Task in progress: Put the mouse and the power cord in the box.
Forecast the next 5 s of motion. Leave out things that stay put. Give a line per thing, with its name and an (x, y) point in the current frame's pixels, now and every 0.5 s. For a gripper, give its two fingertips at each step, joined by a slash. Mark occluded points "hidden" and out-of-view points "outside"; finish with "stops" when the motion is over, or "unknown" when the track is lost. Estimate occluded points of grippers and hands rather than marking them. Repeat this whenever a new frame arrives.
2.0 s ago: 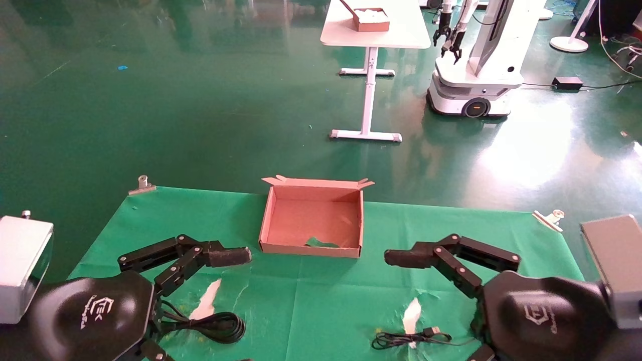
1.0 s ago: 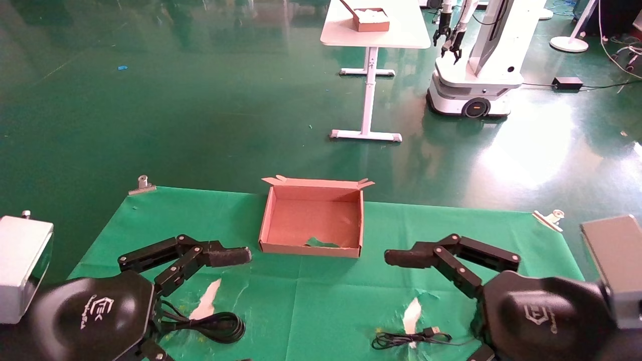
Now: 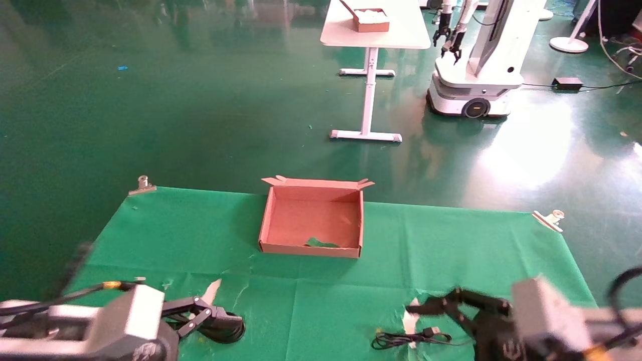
black coiled power cord: (199, 326) (199, 326) (199, 326) (199, 326) (199, 326) (199, 326) (199, 326) (199, 323) (198, 316) (198, 314) (199, 310)
robot's left gripper: outside/(239, 336) outside/(211, 330) (198, 351)/(198, 307) (196, 337)/(196, 297) (195, 336)/(194, 297) (195, 336)/(194, 297) (195, 336)/(194, 297) (196, 332)/(195, 301) (197, 325)/(197, 309) (198, 319)/(198, 313) (198, 319)/(197, 313)
robot's right gripper: outside/(406, 304) outside/(413, 327) outside/(414, 326) outside/(424, 331) outside/(430, 329) (411, 346)/(409, 304) (410, 338)/(410, 299) (408, 336)/(408, 306) (407, 328)/(407, 315) (406, 324)/(406, 320) (406, 323)/(406, 320)

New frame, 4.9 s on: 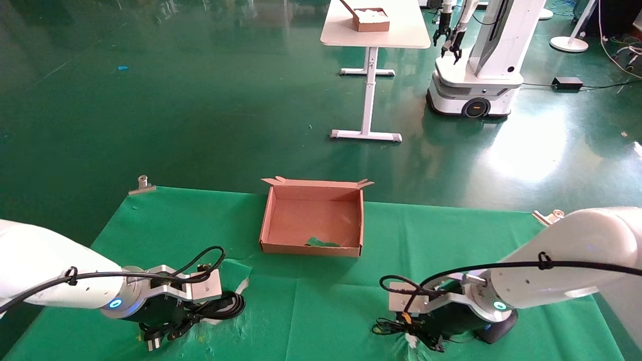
black coiled power cord: (198, 314) (205, 296) (249, 263) (294, 230) (317, 224) stops
black wired mouse: (480, 323) (480, 316) (480, 292) (479, 268) (465, 233) (445, 216) (342, 195) (320, 234) stops
robot's left gripper: (198, 319)/(197, 314) (209, 301)/(208, 295) (275, 228)/(274, 222) (301, 212)/(301, 207) (301, 216)/(301, 209) (276, 209)/(274, 192) (192, 195)/(184, 165) (179, 198)/(169, 164) stops
robot's right gripper: (406, 324)/(406, 321) (406, 298)/(406, 295) (419, 233)/(420, 230) (462, 217)/(463, 214) (469, 189)/(470, 186) (442, 163)/(443, 160) (346, 163)/(345, 160) (320, 196)/(319, 194) (324, 200)/(323, 195) (327, 212)/(323, 196) (330, 273)/(331, 240)

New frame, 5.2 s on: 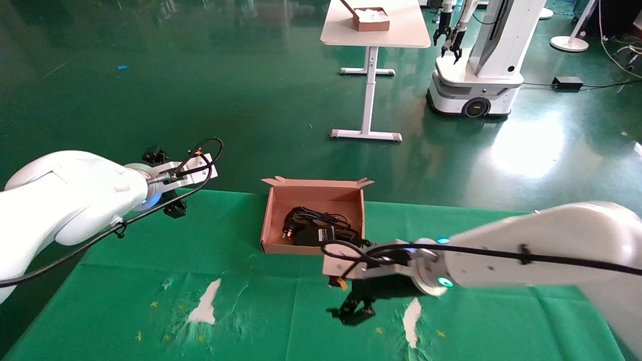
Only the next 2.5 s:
robot's left gripper: (179, 199)/(169, 164) (183, 213)/(172, 179) (216, 285)/(201, 253) (259, 328)/(244, 294) (281, 337)/(269, 290) (249, 354)/(246, 270)
robot's right gripper: (328, 291)/(332, 254) (324, 323)/(335, 275) (343, 331)/(355, 271) (388, 344)/(393, 259) stops

